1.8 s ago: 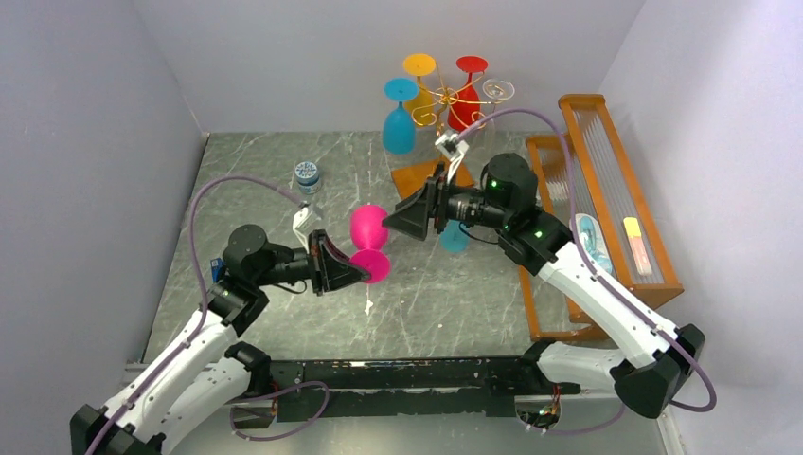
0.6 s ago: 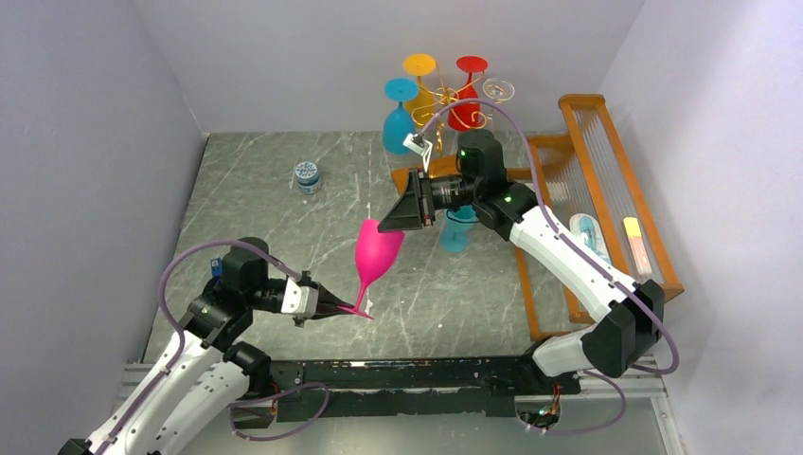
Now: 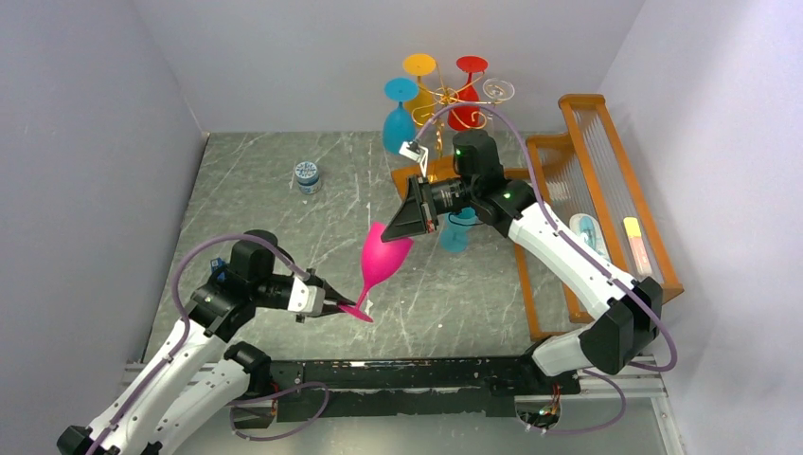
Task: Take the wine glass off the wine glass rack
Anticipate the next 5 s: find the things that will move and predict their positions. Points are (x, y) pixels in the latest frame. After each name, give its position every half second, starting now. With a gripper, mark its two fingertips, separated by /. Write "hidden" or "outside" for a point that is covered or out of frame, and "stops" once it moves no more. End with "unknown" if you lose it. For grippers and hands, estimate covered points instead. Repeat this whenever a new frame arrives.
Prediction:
pink wine glass: (381, 263) (400, 260) (459, 252) (499, 240) (504, 230) (498, 225) stops
robot's left gripper: (355, 304)/(354, 309) (354, 277)/(351, 323) (318, 241)/(344, 273) (296, 232)/(330, 249) stops
robot's right gripper: (382, 238)/(382, 238) (395, 242)/(395, 242) (460, 240)/(460, 240) (491, 233)/(491, 233) (496, 217)/(496, 217) (489, 211)/(489, 211) (486, 210)/(489, 210) (484, 205)/(490, 206) (481, 191)/(489, 192) (469, 183)/(480, 185) (471, 156)/(487, 158)

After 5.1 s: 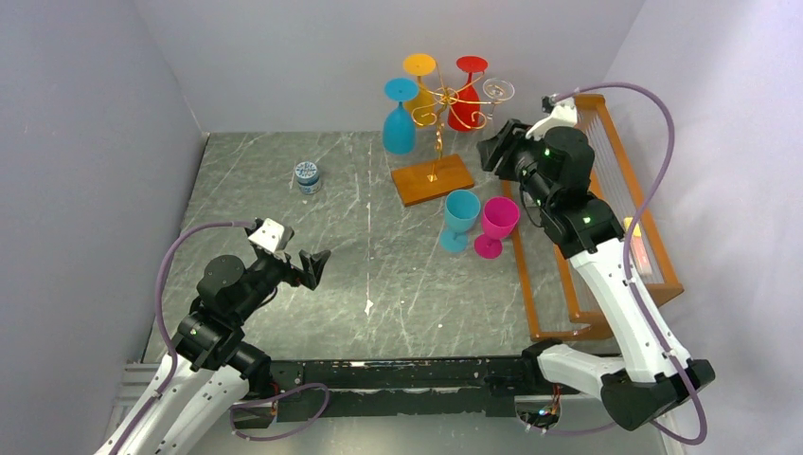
robot's right gripper: (481, 142)/(501, 145) (504, 93)/(523, 101) (513, 81)/(530, 93) (507, 86)/(518, 97) (505, 85)/(507, 87) (504, 81)/(505, 82) (503, 81)/(503, 82) (504, 80)/(505, 81) (500, 84)/(501, 85) (498, 84)/(498, 85) (493, 84)/(494, 84)

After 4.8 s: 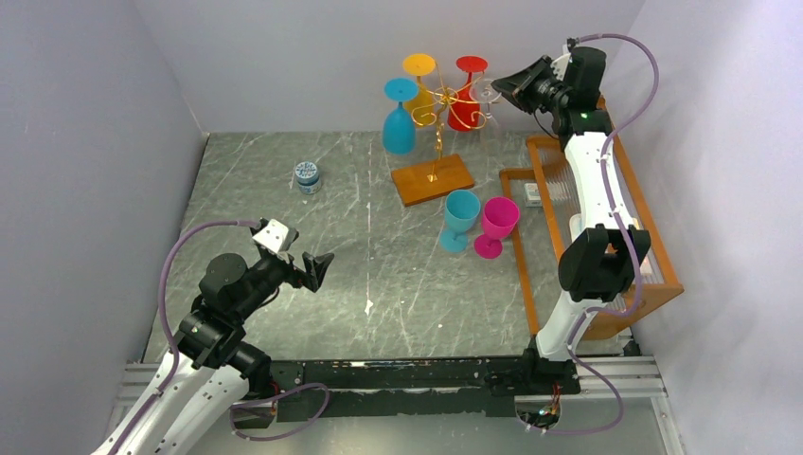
clear wine glass: (491, 119) (489, 114) (490, 112) (493, 104) (506, 106) (519, 109) (523, 127) (523, 139) (511, 152) (471, 173) (420, 202)
robot's right gripper: (494, 85)/(495, 85) (494, 77)/(494, 77) (493, 75)/(493, 76) (500, 62)/(500, 63) (506, 65)/(506, 65) (524, 65)/(524, 66) (527, 88)/(527, 89) (521, 107)/(521, 108) (503, 129)/(504, 129) (456, 159)/(457, 158) (404, 196)/(404, 195)

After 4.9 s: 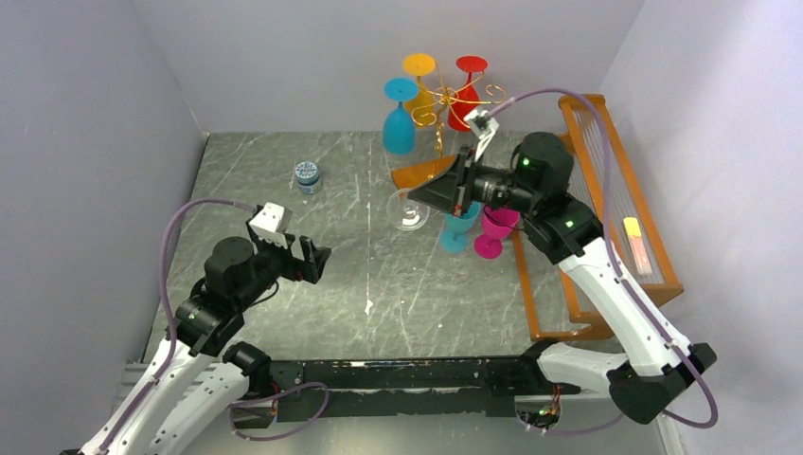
clear wine glass: (423, 200) (399, 216) (383, 226) (372, 230) (370, 228) (369, 228) (359, 228) (358, 234) (360, 239) (362, 241) (365, 246)
robot's left gripper: (295, 236)/(329, 249) (317, 239)/(344, 256) (350, 245)/(361, 258) (359, 246)/(363, 250) (364, 248)/(364, 249) (363, 251)/(363, 251) (357, 255)/(357, 256) (350, 281)/(350, 282) (345, 298)/(345, 299) (345, 299)/(345, 300) (343, 305)/(343, 306)
robot's right gripper: (410, 192)/(410, 191) (386, 216)/(387, 215) (369, 229)/(370, 228) (364, 228)/(364, 228) (361, 227)/(361, 227) (361, 231)/(362, 229) (358, 229)/(365, 219) (375, 208)/(388, 200) (374, 211)/(386, 203) (373, 191)/(386, 187) (368, 201)/(376, 197)

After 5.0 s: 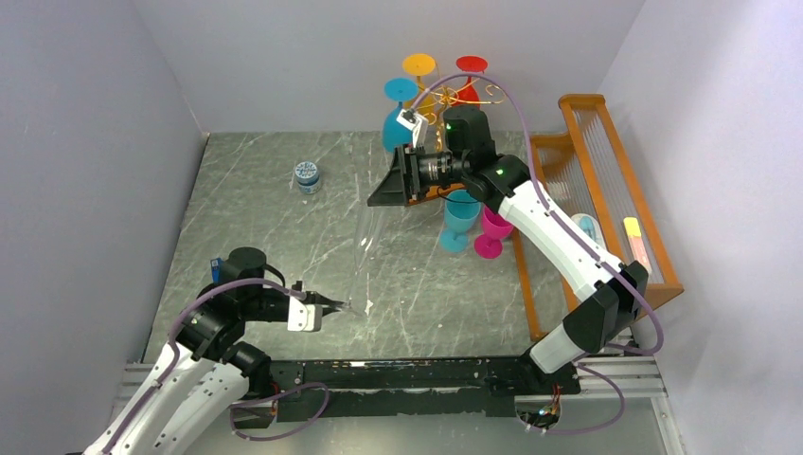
clear wine glass: (365, 246) (366, 249) (366, 250) (367, 253) (368, 256) (368, 258) (368, 259) stops
robot's right gripper: (369, 202)/(376, 198) (370, 208)/(378, 205) (370, 210)/(379, 206) (373, 213)/(376, 211) (372, 221)/(375, 219) (372, 226)/(375, 224) (374, 232)/(376, 229) stops

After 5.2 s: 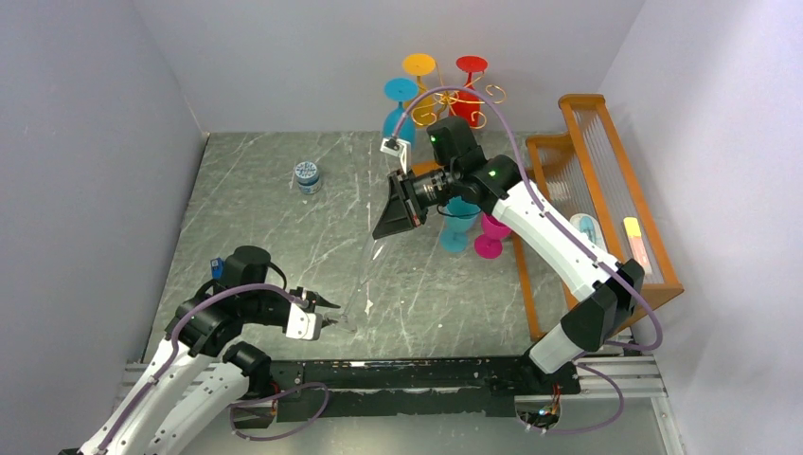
clear wine glass: (371, 264) (374, 263) (377, 263) (385, 259) (403, 253) (431, 247) (457, 244) (480, 244) (500, 244) stops
robot's left gripper: (340, 306)/(338, 320) (339, 302)/(336, 321) (338, 299)/(335, 321) (338, 295)/(336, 318) (334, 267)/(340, 298) (293, 227)/(327, 254) (273, 227)/(312, 236) (279, 229)/(317, 238) (285, 230)/(322, 241) stops
robot's right gripper: (373, 235)/(374, 234) (374, 237)/(375, 236) (375, 237)/(376, 236) (378, 231)/(380, 230) (396, 222)/(397, 221) (425, 237)/(427, 236) (449, 238)/(451, 237) (481, 229)/(484, 229) (493, 230)/(495, 230) stops

